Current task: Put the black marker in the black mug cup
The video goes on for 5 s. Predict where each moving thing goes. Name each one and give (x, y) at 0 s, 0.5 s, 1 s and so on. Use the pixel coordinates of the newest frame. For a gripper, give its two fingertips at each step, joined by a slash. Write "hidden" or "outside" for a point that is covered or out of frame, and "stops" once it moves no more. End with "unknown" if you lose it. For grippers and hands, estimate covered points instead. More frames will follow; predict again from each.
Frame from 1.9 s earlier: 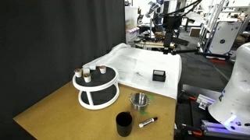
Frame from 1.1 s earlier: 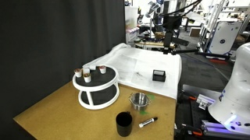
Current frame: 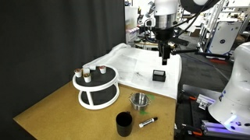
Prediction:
gripper: (161, 56)/(164, 63) (152, 66)/(161, 74) (157, 82)/(168, 90) (158, 84)/(169, 93) (157, 86)/(168, 94) (158, 96)/(170, 105) (152, 106)/(164, 115) (149, 114)/(160, 124) (150, 116)/(160, 128) (149, 114)/(160, 126) (148, 114)/(156, 123)

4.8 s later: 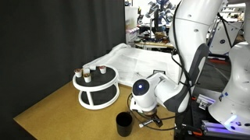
black and white marker: (148, 122) (148, 122) (147, 121) (146, 119) (146, 114) (146, 110) (142, 109) (134, 108) (129, 108) (126, 111) (123, 117)
gripper: (148, 113)/(157, 124) (149, 117)/(154, 122) (151, 118)/(153, 120) (149, 117)/(151, 119) (148, 109)/(150, 112) (147, 109)/(149, 111) (141, 110)/(143, 112) (130, 112)/(133, 115) (129, 105)/(132, 107) (125, 110)/(128, 112) (122, 115)/(125, 117)

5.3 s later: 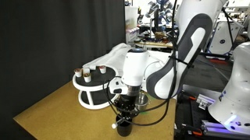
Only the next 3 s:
gripper: (122, 118)/(125, 120) (121, 120)/(124, 122) (121, 120)/(124, 122) (119, 118)/(129, 124) (118, 117)/(128, 124) (120, 114)/(123, 116) (129, 106)/(129, 106)

